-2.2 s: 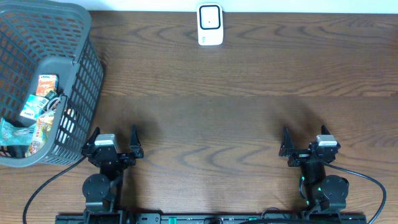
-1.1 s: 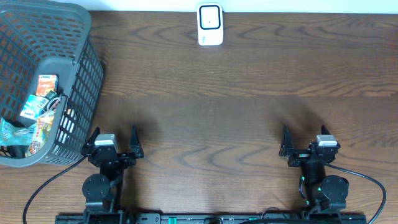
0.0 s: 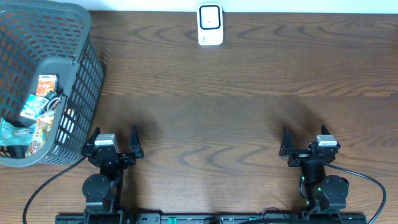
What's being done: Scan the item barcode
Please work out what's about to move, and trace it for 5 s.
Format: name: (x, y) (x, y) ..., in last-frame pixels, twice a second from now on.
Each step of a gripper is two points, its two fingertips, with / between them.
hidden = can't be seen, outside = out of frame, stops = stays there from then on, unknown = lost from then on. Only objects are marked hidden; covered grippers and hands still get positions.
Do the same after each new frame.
robot's left gripper: (100, 128)/(133, 126) (100, 128)/(133, 126) (100, 128)/(133, 126) (100, 128)/(133, 126) (107, 130)/(132, 124) (115, 127)/(138, 123) (105, 120)/(131, 118) (117, 101)/(145, 104) (133, 103)/(158, 109) (139, 105)/(164, 99) (142, 101)/(165, 92)

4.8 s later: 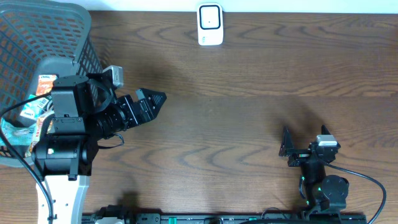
robot's left gripper: (140, 104)/(164, 96) (134, 94)/(159, 81) (124, 95)/(152, 81) (115, 99)/(147, 86) (97, 101)/(132, 86) (103, 91)/(136, 74) (50, 56)/(87, 34) outside outside outside/(26, 95) outside/(7, 109)

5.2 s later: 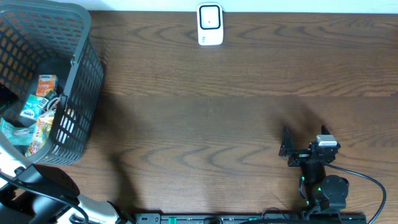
white and yellow snack bag: (45, 132) (45, 132) (46, 132) (47, 132) (32, 115) (6, 78) (45, 86) (155, 141) (178, 161) stops
robot's left gripper: outside/(10, 104) (14, 131)/(45, 114) (32, 140)/(63, 127) (43, 139)/(59, 132) (37, 124)/(38, 123) outside outside (72, 27)/(73, 27) (141, 57)/(142, 57) (159, 97)/(191, 97) (148, 119)/(178, 104)

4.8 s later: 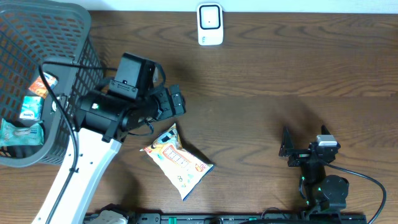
white and yellow snack bag: (178, 161) (178, 161) (178, 161) (178, 161) (178, 161) (177, 161) (179, 151) (193, 119) (193, 89) (193, 69) (193, 69)
robot's left gripper: (150, 112)/(182, 101) (149, 123)/(179, 108) (156, 139)/(184, 122) (154, 155)/(179, 137) (163, 160)/(187, 142) (162, 170)/(180, 156) (174, 150)/(175, 149) (191, 111)/(192, 111) (179, 74)/(197, 71) (179, 82)/(197, 80) (172, 100)/(195, 96)

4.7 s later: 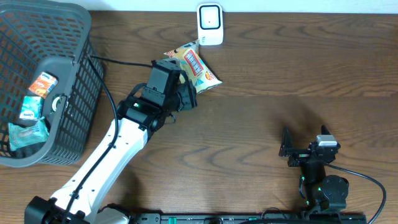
robot's left gripper: (176, 93)/(194, 90) (170, 103)/(194, 99) (167, 106)/(196, 100) (167, 106)/(196, 100) (170, 106)/(199, 101) (170, 106)/(199, 100) (167, 99)/(197, 95) (166, 98)/(196, 95) (166, 97)/(196, 95) (155, 79)/(190, 82) (39, 60)/(82, 42)

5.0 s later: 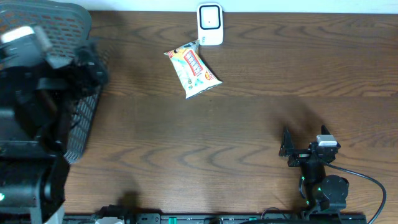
robot's left gripper: (39, 60)/(82, 42) outside/(0, 70) outside/(11, 88) (1, 135)/(19, 102) (5, 139)/(23, 106) (5, 139)/(23, 106) (9, 135)/(26, 102) (10, 133)/(27, 100) (5, 125)/(20, 92) (21, 127)/(34, 99) (30, 142)/(43, 118)

